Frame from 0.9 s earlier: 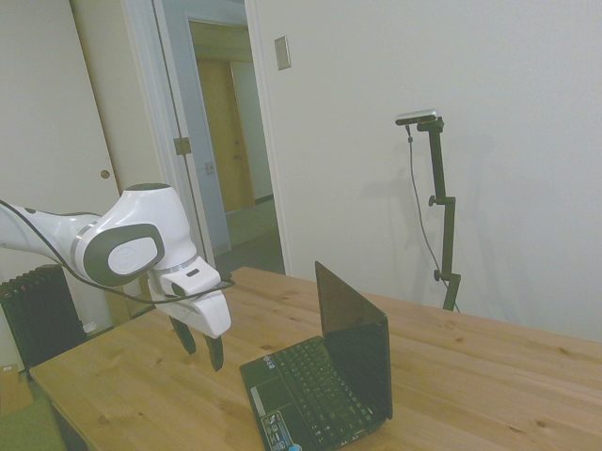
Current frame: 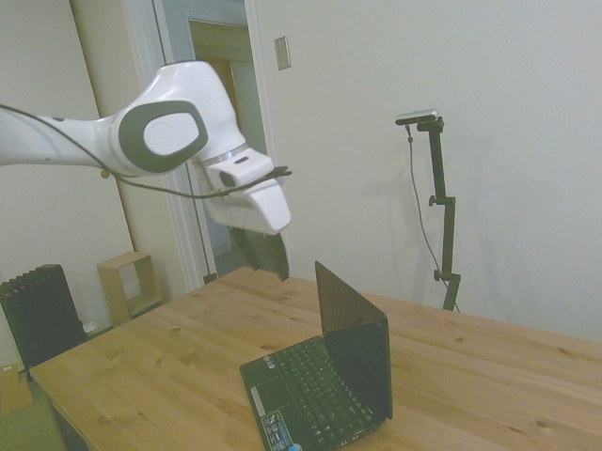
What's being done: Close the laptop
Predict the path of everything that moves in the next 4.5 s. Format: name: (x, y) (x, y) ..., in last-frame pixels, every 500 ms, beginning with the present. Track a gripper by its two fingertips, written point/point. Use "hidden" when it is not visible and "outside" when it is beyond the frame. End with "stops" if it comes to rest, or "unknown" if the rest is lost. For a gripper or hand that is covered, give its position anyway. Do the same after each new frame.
gripper: (276, 282)/(250, 273) (355, 254)/(327, 244) (426, 295)/(393, 277) (414, 300)/(385, 283) (390, 307)/(369, 287) (388, 317)/(367, 295) (387, 318)/(370, 300) (381, 312)/(374, 304) (351, 294)/(351, 294) (316, 307)/(316, 307)

